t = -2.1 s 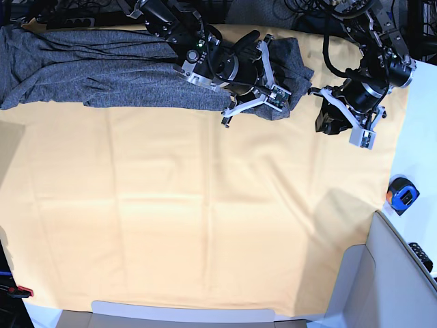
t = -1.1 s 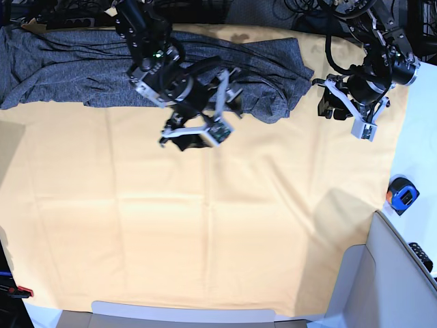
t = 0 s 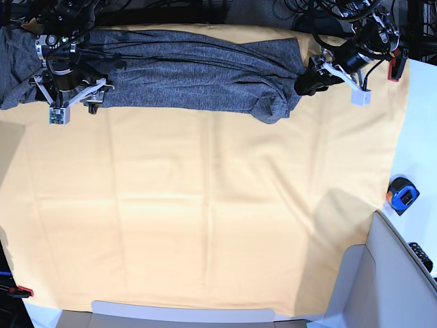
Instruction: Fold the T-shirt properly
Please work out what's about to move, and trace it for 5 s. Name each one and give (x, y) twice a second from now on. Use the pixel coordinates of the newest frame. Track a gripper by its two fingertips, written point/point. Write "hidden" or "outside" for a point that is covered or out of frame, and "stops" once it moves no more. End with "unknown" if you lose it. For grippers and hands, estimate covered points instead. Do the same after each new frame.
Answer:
dark grey T-shirt: (147, 72) (147, 72) (147, 72) (146, 72) (140, 72) (124, 71) (112, 71) (101, 70) (94, 68) (90, 68) (89, 67)
robot's left gripper: (309, 85)/(296, 86) (296, 83)/(287, 85) (274, 77)/(262, 76) (266, 76)/(261, 76) (247, 93)/(245, 92) (218, 89)/(217, 88) (183, 84)/(182, 82) (162, 76)/(161, 73) (130, 61)/(130, 58) (115, 57)/(115, 54) (109, 57)/(109, 54)
robot's right gripper: (97, 104)/(70, 101) (99, 101)/(71, 99) (95, 97)/(67, 94) (65, 84)/(40, 78) (29, 63)/(6, 52) outside (4, 49)/outside (10, 44)/outside (16, 49)/outside (19, 48)/(0, 35) (21, 45)/(2, 33)

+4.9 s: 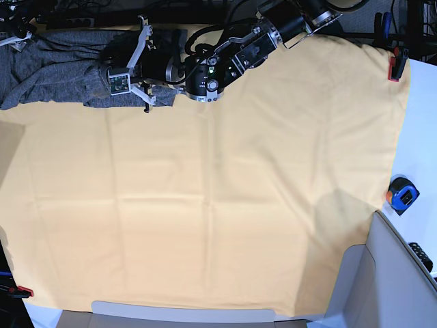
robot's left gripper: (110, 56)/(109, 53) (108, 78)/(108, 75) (107, 71)/(107, 68) (103, 62)/(102, 59) (97, 65)/(96, 63) (98, 77)/(98, 74) (96, 75)/(91, 57) (87, 53)/(83, 34) (77, 38)/(77, 18) (109, 87)/(108, 86) (156, 91)/(156, 90)
robot's right gripper: (21, 45)/(2, 33) (23, 46)/(4, 34) (26, 45)/(7, 33) (27, 45)/(7, 33) (27, 45)/(7, 33) (30, 43)/(11, 31) (31, 44)/(13, 31) (31, 46)/(13, 34) (32, 47)/(13, 34) (38, 75)/(14, 69) (85, 83)/(84, 84)

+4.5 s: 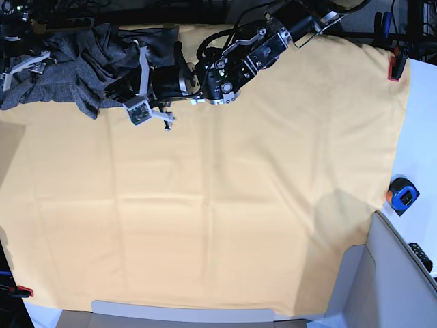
robot's left gripper: (109, 87)/(108, 86) (156, 91)/(156, 90) (165, 87)/(164, 86) (164, 83)/(164, 82) (154, 81)/(154, 80) (158, 74)/(157, 73) (160, 72)/(160, 71) (151, 73)/(150, 72) stops
robot's right gripper: (38, 75)/(14, 69) (85, 83)/(84, 84) (117, 84)/(117, 84) (140, 60)/(139, 61) (114, 71)/(113, 71) (102, 69)/(102, 69) (88, 74)/(88, 74) (89, 77)/(89, 77) (78, 85)/(77, 85) (61, 104)/(60, 104) (97, 74)/(96, 74)

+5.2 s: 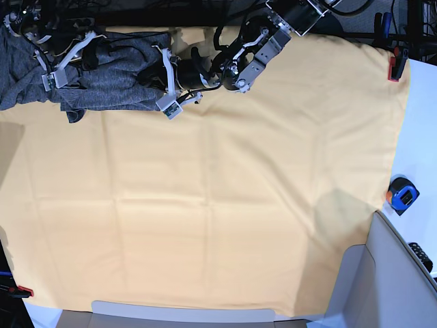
dark grey T-shirt: (83, 70) (83, 70) (83, 70) (83, 70) (83, 71) (83, 71) (84, 71) (87, 71) (98, 72) (111, 74) (123, 76)
robot's right gripper: (98, 62)/(97, 62) (61, 56)/(60, 57) (17, 79)/(16, 79) outside (6, 68)/outside (17, 72)/(5, 66) (28, 74)/(15, 68) (36, 78)/(30, 74) (47, 66)/(46, 66) (91, 81)/(89, 82) (144, 88)/(142, 89)

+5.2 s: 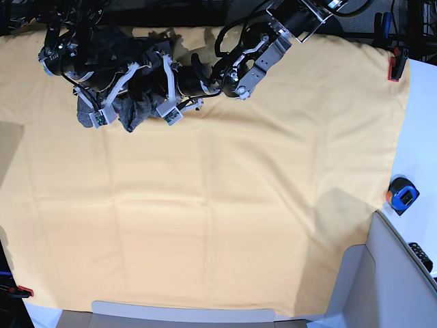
dark grey T-shirt: (125, 77) (126, 77) (126, 75) (130, 74) (133, 71) stops
robot's left gripper: (154, 78)/(153, 77) (181, 114)/(172, 107) (192, 137)/(181, 129) (191, 132)/(180, 124) (191, 131)/(180, 123) (191, 128)/(181, 120) (191, 112)/(181, 104) (219, 95)/(205, 85) (227, 84)/(213, 76) (221, 64)/(208, 55) (215, 60)/(204, 52)
robot's right gripper: (142, 87)/(140, 88) (142, 82)/(140, 83) (145, 80)/(136, 83) (171, 74)/(148, 84) (182, 76)/(161, 88) (185, 83)/(164, 95) (86, 102)/(66, 107) (82, 97)/(62, 102) (103, 107)/(86, 110) (110, 104)/(91, 105) (119, 99)/(107, 101)

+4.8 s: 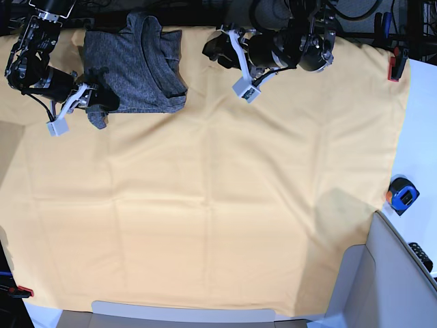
dark grey T-shirt: (134, 69) (134, 70) (134, 70) (135, 70) (135, 70) (136, 72) (146, 81) (149, 85) (146, 85) (143, 84) (141, 84)
robot's left gripper: (218, 58)/(206, 49) (197, 56)/(187, 44) (191, 55)/(183, 43) (185, 51)/(177, 39) (182, 50)/(175, 36) (181, 45)/(180, 43) (192, 87)/(191, 86) (190, 120)/(189, 119) (190, 122)/(184, 117) (192, 116)/(181, 109) (233, 142)/(220, 137)
robot's right gripper: (117, 101)/(105, 103) (124, 102)/(112, 104) (123, 106)/(111, 108) (128, 109)/(115, 111) (130, 113)/(116, 114) (130, 114)/(117, 115) (128, 112)/(116, 113) (116, 92)/(102, 94) (100, 88)/(85, 88) (108, 100)/(83, 98) (96, 127)/(66, 127)

